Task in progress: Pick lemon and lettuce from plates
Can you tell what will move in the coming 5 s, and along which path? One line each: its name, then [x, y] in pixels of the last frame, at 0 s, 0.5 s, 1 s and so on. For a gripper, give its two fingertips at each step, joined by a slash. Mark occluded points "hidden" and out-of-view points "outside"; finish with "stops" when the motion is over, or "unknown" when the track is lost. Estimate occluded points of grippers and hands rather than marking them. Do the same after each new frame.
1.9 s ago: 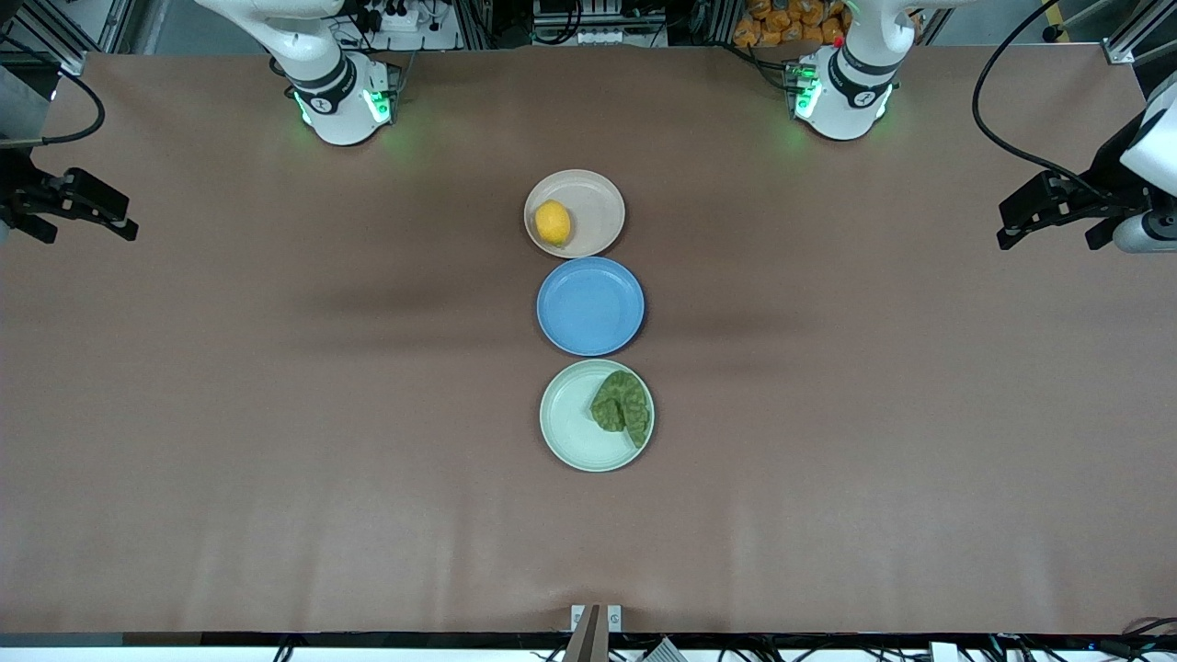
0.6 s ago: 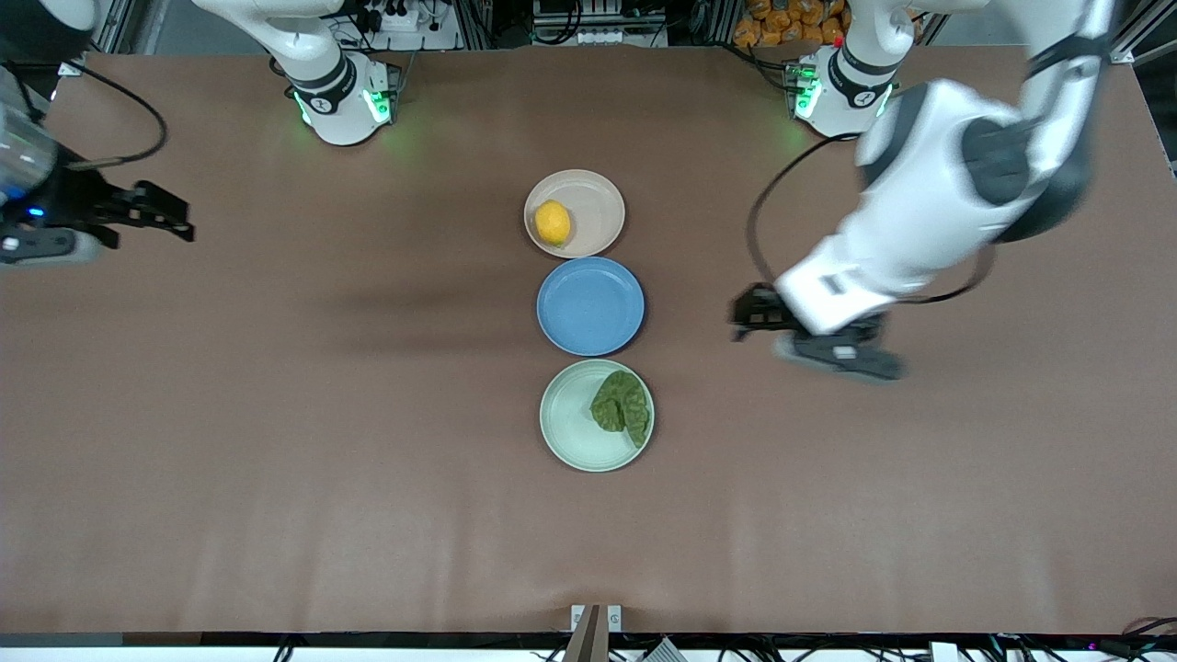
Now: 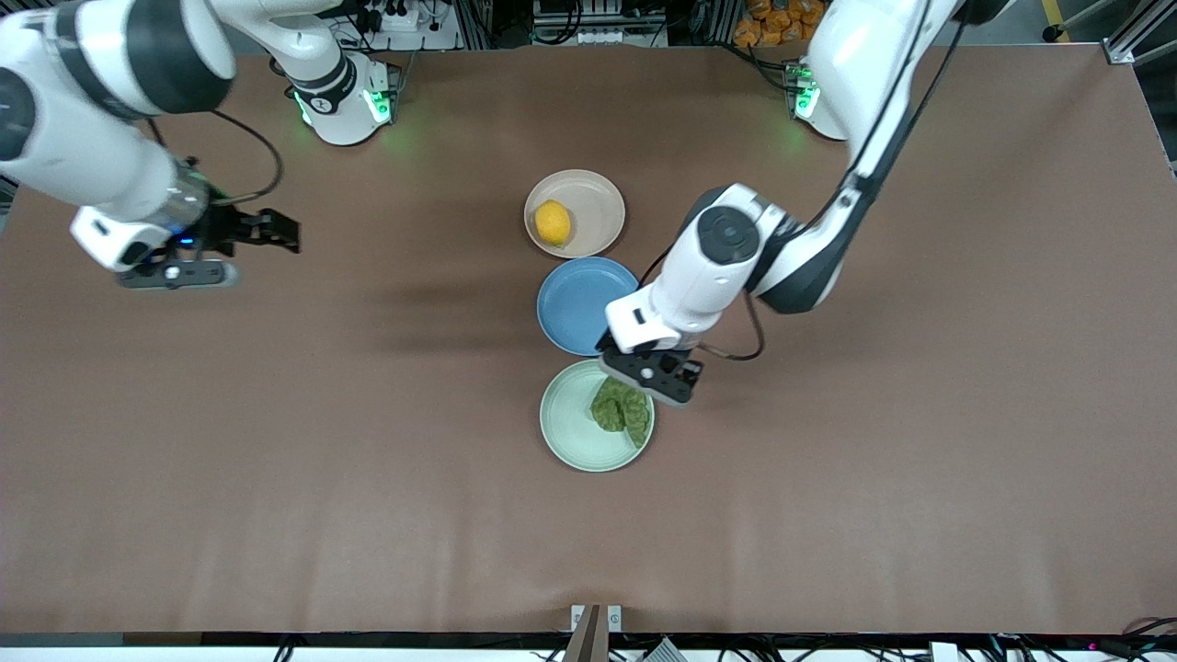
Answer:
yellow lemon: [554, 222] [554, 222] [554, 222] [554, 222] [554, 222] [554, 222] [555, 222] [560, 225] [554, 234] [509, 262] [428, 293]
green lettuce leaf: [622, 406] [622, 406] [619, 406] [618, 406] [618, 406] [619, 408] [620, 411] [666, 408] [754, 406] [853, 406] [867, 411]
robot's left gripper: [606, 368]/[657, 394] [591, 375]/[636, 401] [603, 380]/[644, 404] [607, 385]/[644, 407] [605, 387]/[642, 408] [601, 383]/[632, 400] [618, 398]/[621, 400] [643, 393]/[644, 393] [749, 373]/[751, 374] [879, 382]/[881, 383] [861, 401]/[863, 401]
robot's right gripper: [238, 249]/[298, 245] [340, 218]/[398, 223] [409, 221]/[461, 225] [492, 218]/[540, 221] [510, 224]/[556, 228] [524, 225]/[569, 229] [528, 227]/[570, 232] [539, 233]/[569, 237] [544, 236]/[575, 240] [494, 268]/[526, 272] [413, 303]/[445, 307]

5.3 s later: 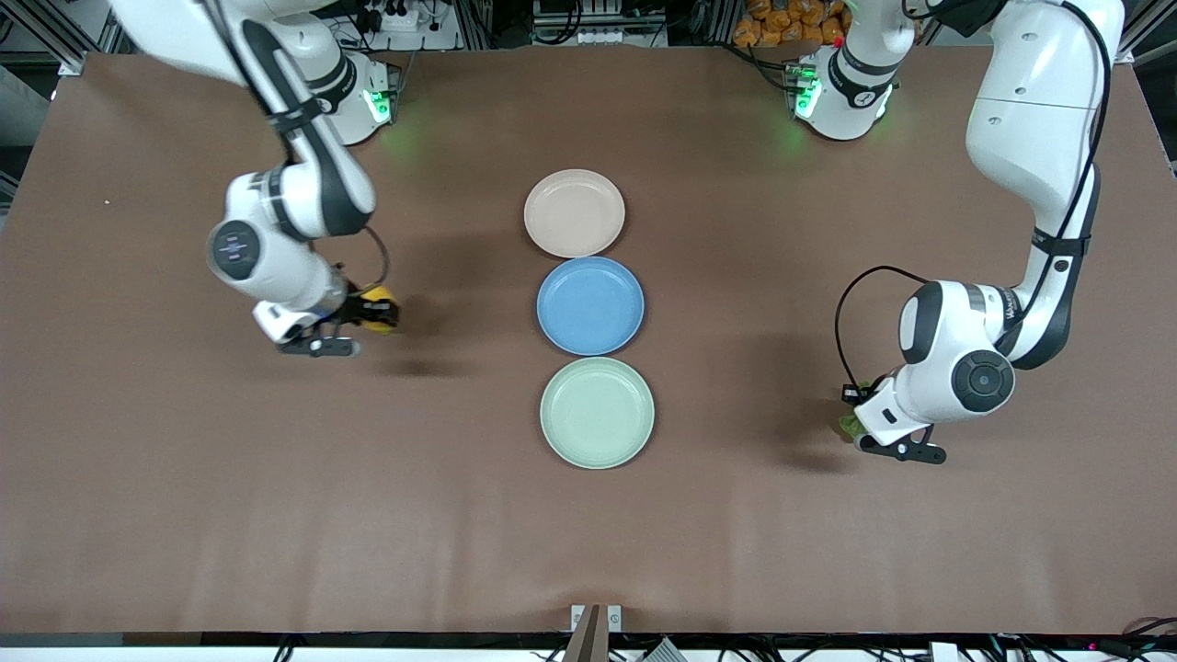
yellow lemon: [375, 309] [302, 330] [282, 351] [284, 358] stops
robot's left gripper: [861, 405]/[864, 405] [858, 416]/[891, 421] [880, 413]/[940, 422] [929, 365]/[1000, 374] [981, 330]/[1064, 337] [1021, 311]/[1105, 314] [1020, 286]/[1102, 288] [998, 269]/[1078, 272] [1008, 258]/[1089, 261] [1018, 243]/[1101, 246] [1018, 236]/[1101, 239]
robot's right gripper: [360, 321]/[392, 321] [281, 345]/[312, 338] [267, 368]/[299, 359] [266, 375]/[300, 367] [252, 382]/[298, 371] [223, 374]/[273, 361] [208, 318]/[262, 304] [166, 303]/[225, 289] [91, 278]/[160, 265] [50, 245]/[125, 233] [33, 234]/[109, 224]

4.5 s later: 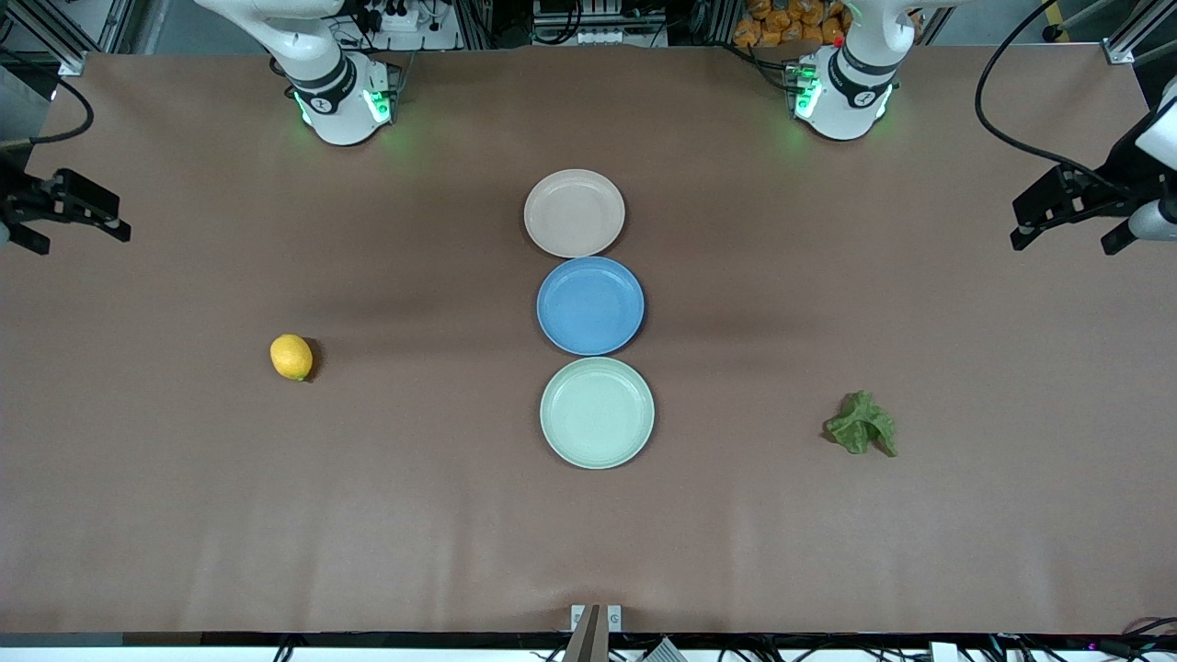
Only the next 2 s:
robot's right gripper: [52, 248]/[127, 235] [34, 235]/[110, 226] [18, 208]/[93, 206] [8, 215]/[85, 213] [2, 213]/[80, 211]

